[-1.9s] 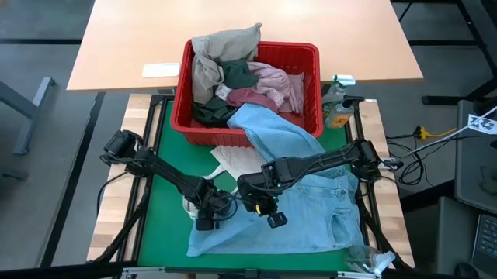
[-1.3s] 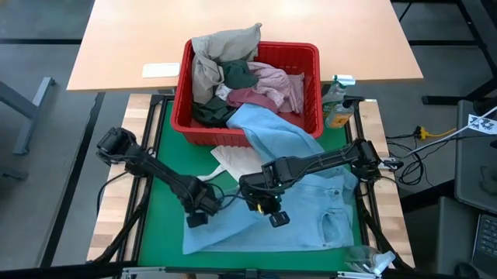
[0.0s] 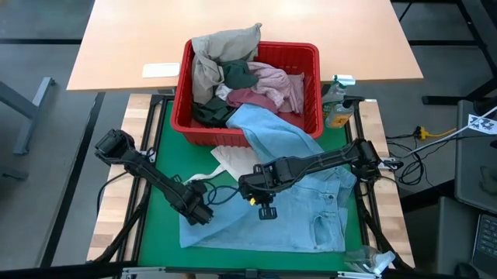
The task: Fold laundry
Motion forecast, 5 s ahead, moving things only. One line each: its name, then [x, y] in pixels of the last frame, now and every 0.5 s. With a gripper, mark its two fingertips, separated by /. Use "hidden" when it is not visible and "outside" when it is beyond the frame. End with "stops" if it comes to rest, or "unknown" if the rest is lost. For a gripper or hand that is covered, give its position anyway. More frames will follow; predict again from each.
robot's right gripper: [258, 198]/[258, 197] [258, 199]/[257, 194] [261, 192]/[261, 183] [279, 187]/[278, 178] [295, 195]/[294, 187] [297, 197]/[298, 189] [295, 203]/[295, 195] [284, 210]/[283, 201] [277, 212]/[276, 203] [269, 209]/[269, 207] [267, 223]/[267, 223]

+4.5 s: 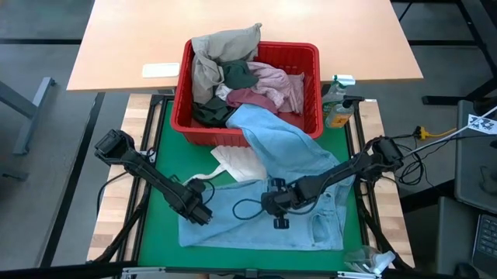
robot's left gripper: [184, 197]/[185, 198] [182, 196]/[183, 197] [182, 196]/[183, 197] [182, 196]/[183, 197] [182, 196]/[183, 197] [182, 196]/[183, 197] [181, 193]/[185, 198] [177, 186]/[181, 191] [185, 176]/[190, 179] [179, 188]/[185, 192] [176, 208]/[182, 211]
robot's right gripper: [269, 209]/[269, 207] [267, 223]/[267, 223] [273, 225]/[272, 224] [273, 226]/[272, 220] [266, 212]/[266, 204] [268, 211]/[267, 203] [269, 210]/[269, 203] [267, 199]/[266, 192] [265, 190]/[264, 183] stops

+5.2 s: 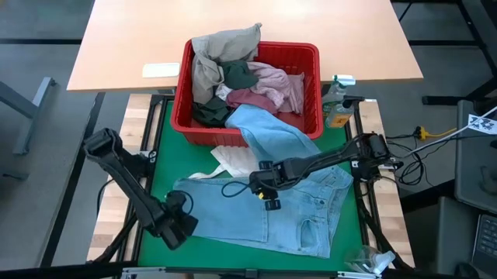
robot's left gripper: [175, 215]/[180, 217] [172, 215]/[177, 217] [178, 211]/[183, 214] [177, 187]/[184, 188] [180, 186]/[186, 187] [177, 185]/[182, 186] [182, 195]/[187, 197] [182, 192]/[188, 195] [178, 180]/[184, 182] [179, 181]/[184, 182] [169, 199]/[173, 200]
robot's right gripper: [262, 193]/[261, 186] [263, 195]/[262, 188] [264, 194]/[263, 187] [263, 194]/[262, 187] [270, 193]/[269, 186] [273, 189]/[272, 181] [283, 184]/[281, 176] [297, 181]/[296, 173] stops

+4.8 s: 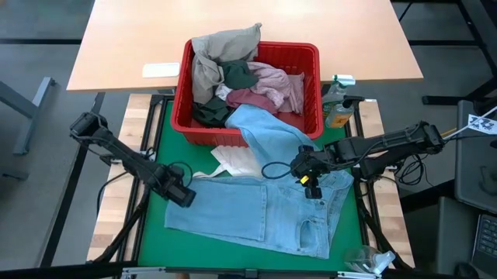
light blue jeans: [273, 191] [273, 191] [273, 191] [273, 191] [273, 191] [274, 191] [283, 191] [286, 190] [289, 189] stops
robot's left gripper: [172, 195]/[176, 197] [166, 198]/[173, 201] [167, 199]/[176, 202] [172, 200]/[177, 202] [175, 202]/[176, 202] [179, 207]/[180, 207] [222, 204]/[222, 204] [267, 209]/[267, 209] [298, 216]/[298, 217] [316, 220]/[317, 220] [320, 222]/[320, 222]
robot's right gripper: [296, 183]/[295, 175] [296, 182]/[295, 175] [296, 182]/[295, 175] [296, 182]/[295, 175] [296, 182]/[295, 175] [299, 181]/[298, 173] [305, 174]/[304, 166] [307, 173]/[306, 164] [311, 171]/[310, 163] stops

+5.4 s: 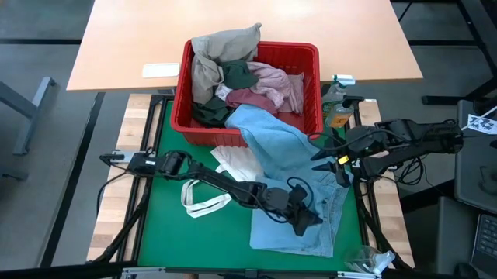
robot's left gripper: [322, 223]/[322, 224] [321, 222]/[322, 222] [321, 221]/[322, 224] [321, 217]/[321, 221] [310, 201]/[310, 201] [288, 200]/[288, 200] [286, 205]/[286, 205] [278, 200]/[278, 200] [270, 200]/[270, 200] [274, 201]/[274, 202] [273, 226]/[273, 226]
robot's right gripper: [312, 169]/[311, 161] [311, 169]/[310, 161] [311, 169]/[310, 161] [315, 178]/[313, 170] [316, 191]/[313, 183] [318, 203]/[316, 194] [320, 209]/[319, 200] [321, 208]/[320, 200] [324, 203]/[324, 196] [326, 208]/[326, 201] [325, 227]/[323, 220]

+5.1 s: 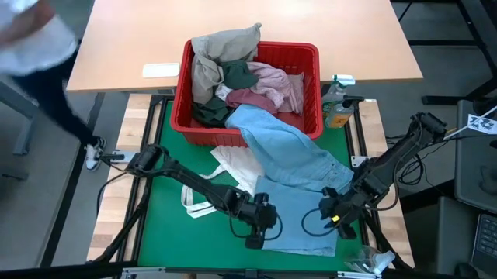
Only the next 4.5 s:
robot's left gripper: [272, 228]/[272, 229] [261, 246]/[261, 246] [260, 248]/[260, 248] [262, 239]/[262, 239] [252, 175]/[252, 176] [243, 124]/[245, 129] [239, 119]/[244, 123] [235, 120]/[240, 123] [242, 129]/[245, 135] [244, 131]/[247, 137]
robot's right gripper: [325, 228]/[322, 220] [330, 235]/[327, 227] [330, 242]/[326, 234] [331, 243]/[327, 235] [330, 239]/[325, 231] [328, 235]/[323, 226] [321, 228]/[317, 220] [318, 225]/[314, 217] stops

